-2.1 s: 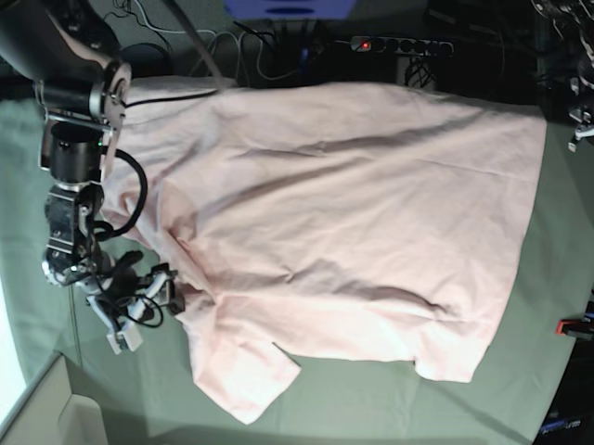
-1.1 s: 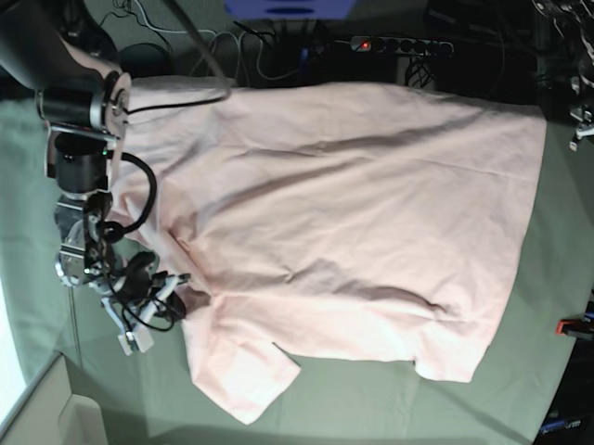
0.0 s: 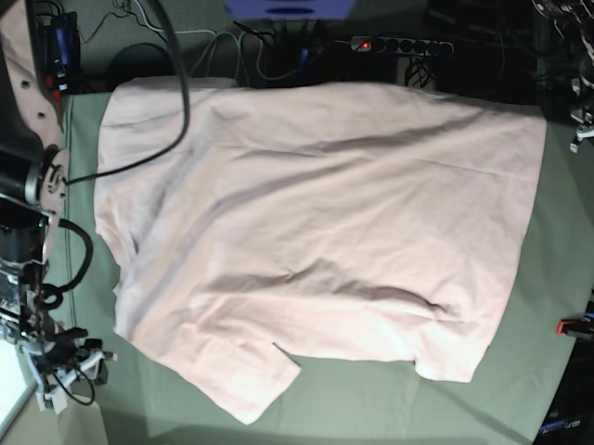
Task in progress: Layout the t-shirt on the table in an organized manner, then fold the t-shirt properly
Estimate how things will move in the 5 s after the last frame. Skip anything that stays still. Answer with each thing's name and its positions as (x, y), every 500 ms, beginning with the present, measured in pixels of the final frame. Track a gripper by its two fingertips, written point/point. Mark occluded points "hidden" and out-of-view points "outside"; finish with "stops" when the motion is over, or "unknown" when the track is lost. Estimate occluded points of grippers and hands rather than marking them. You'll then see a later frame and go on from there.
robot's left gripper: outside outside outside (573, 96)/(554, 128) (553, 105)/(526, 130) (554, 108)/(527, 132) (547, 119)/(533, 132) (545, 123)/(544, 124) (545, 124)/(544, 126) (544, 133)/(542, 134) (555, 147)/(554, 148)
robot's right gripper: (101, 376)/(78, 373) (68, 275)/(43, 275) (123, 151)/(91, 152) (122, 144)/(90, 145) (122, 135)/(90, 138) (122, 136)/(90, 139) (111, 128)/(79, 130) (121, 126)/(89, 131) (136, 111)/(104, 117) (127, 99)/(104, 101) (123, 106)/(121, 106)

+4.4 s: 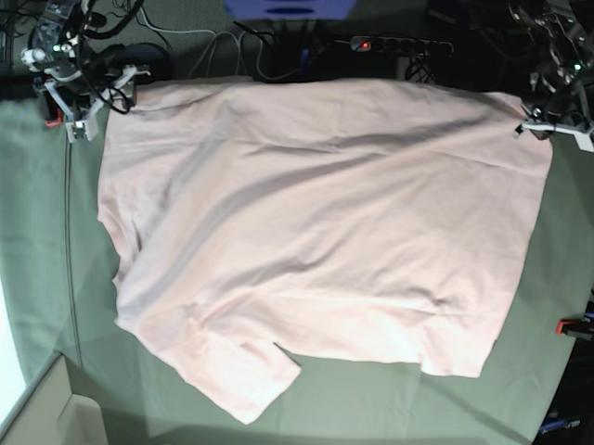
pink t-shirt: (316, 226) (316, 227) (316, 228) (316, 229) (316, 229) (316, 229) (314, 233) (310, 239) (306, 251) (304, 259) (302, 263)
robot's left gripper: (539, 132)/(538, 133) (554, 146)/(553, 147) (560, 157)/(559, 157) (560, 162)/(559, 163) (560, 161)/(559, 162) (560, 161)/(559, 162) (561, 163)/(560, 164) (561, 170)/(560, 171) (573, 214)/(571, 215) (563, 231)/(562, 232) (560, 242)/(559, 244)
robot's right gripper: (130, 100)/(100, 103) (123, 107)/(122, 107) (108, 128)/(107, 128) (128, 104)/(97, 109) (146, 92)/(115, 96) (135, 95)/(134, 95) (109, 124)/(108, 124) (97, 155)/(95, 155) (109, 195)/(107, 195) (119, 230)/(117, 230) (112, 245)/(111, 245)

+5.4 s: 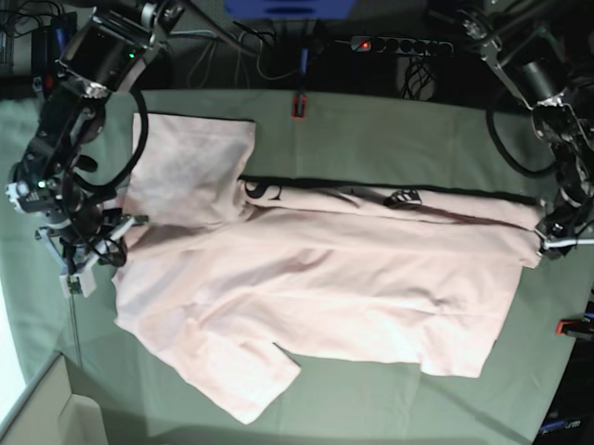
pink t-shirt: (301, 267) (301, 267) (301, 267) (301, 267) (300, 266) (299, 266) (299, 264) (298, 255) (297, 241) (294, 261) (292, 267)
robot's left gripper: (559, 241)/(549, 255) (553, 205)/(539, 221) (544, 210)/(531, 226) (541, 207)/(533, 216) (534, 213)/(533, 214) (536, 212)/(535, 213) (542, 210)/(541, 210) (557, 203)/(556, 204) (563, 174)/(562, 175) (584, 226)/(583, 227) (579, 250)/(578, 251)
robot's right gripper: (122, 253)/(113, 254) (132, 234)/(105, 236) (134, 225)/(107, 227) (114, 219)/(87, 218) (107, 212)/(82, 210) (121, 217)/(98, 214) (89, 205)/(87, 205) (77, 186)/(75, 186) (63, 160)/(62, 160) (31, 223)/(29, 223) (62, 224)/(60, 224)

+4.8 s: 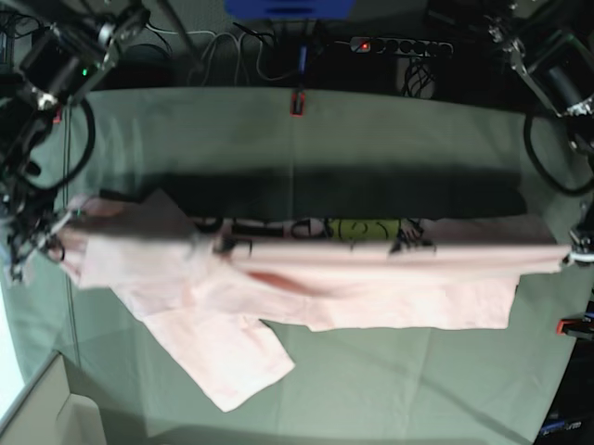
pink t-shirt: (292, 276) (292, 257) (268, 233) (249, 211) (249, 211) (249, 211) (249, 211) (249, 211) (249, 212) (253, 218) (266, 234)
robot's left gripper: (583, 253)/(582, 254) (576, 222)/(576, 223) (592, 201)/(592, 202) (557, 171)/(556, 171) (455, 157)/(455, 158) (446, 136)/(440, 138) (459, 138)/(453, 141) (464, 125)/(439, 134) (455, 129)/(433, 138) (458, 141)/(457, 141) (543, 229)/(543, 229)
robot's right gripper: (49, 233)/(47, 233) (47, 197)/(46, 197) outside outside (8, 164)/(7, 164) (8, 163)/(7, 163) (17, 169)/(15, 169) (17, 168)/(15, 168) (17, 169)/(15, 169) (17, 180)/(15, 180) (41, 235)/(39, 235)

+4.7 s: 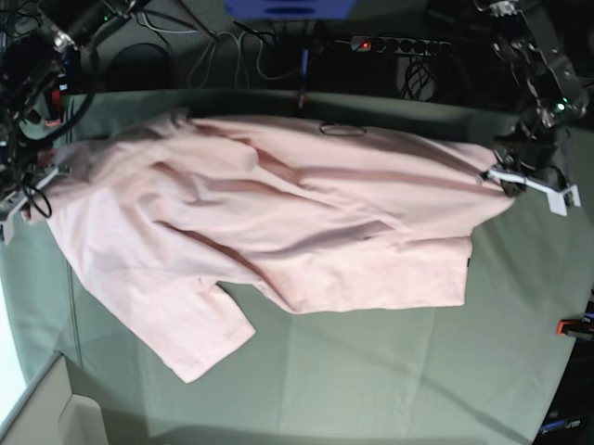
pink t-shirt: (256, 223) (274, 243) (288, 304) (284, 362) (278, 399) (292, 343) (292, 278) (293, 268) (295, 258) stops
robot's left gripper: (508, 186)/(508, 187) (565, 245)/(564, 246) (586, 351)/(586, 351) outside outside (576, 402)/(576, 403) (542, 211)/(542, 212) (523, 160)/(523, 161) (555, 184)/(540, 202) (508, 232)/(490, 251) (501, 230)/(490, 244)
robot's right gripper: (24, 197)/(22, 197) (54, 249)/(52, 249) (23, 332)/(21, 332) (24, 432)/(22, 432) outside (15, 354)/(13, 354) (47, 206)/(45, 206) (66, 162)/(65, 162) (63, 164)/(48, 166) (61, 177)/(45, 179) (53, 178)/(37, 180)

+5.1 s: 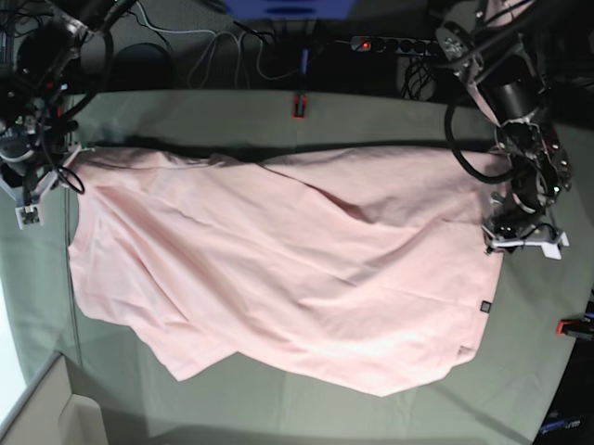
pink t-shirt: (295, 258) (297, 257) (298, 251) (297, 240) (297, 239) (297, 238) (297, 237) (297, 240) (292, 250) stops
robot's left gripper: (501, 230)/(490, 244) (508, 244)/(507, 245) (553, 219)/(552, 220) (561, 140)/(560, 141) (552, 137)/(551, 138) (560, 146)/(560, 147) (561, 149)/(561, 150) (562, 152)/(561, 154) (584, 185)/(583, 186) (589, 206)/(589, 207) (588, 205)/(588, 206)
robot's right gripper: (53, 178)/(37, 180) (54, 178)/(38, 180) (53, 178)/(37, 180) (52, 177)/(36, 179) (57, 148)/(26, 148) (115, 126)/(81, 126) (118, 144)/(86, 142) (86, 157)/(84, 157) (38, 216)/(36, 216) (67, 190)/(66, 190) (131, 177)/(102, 182)

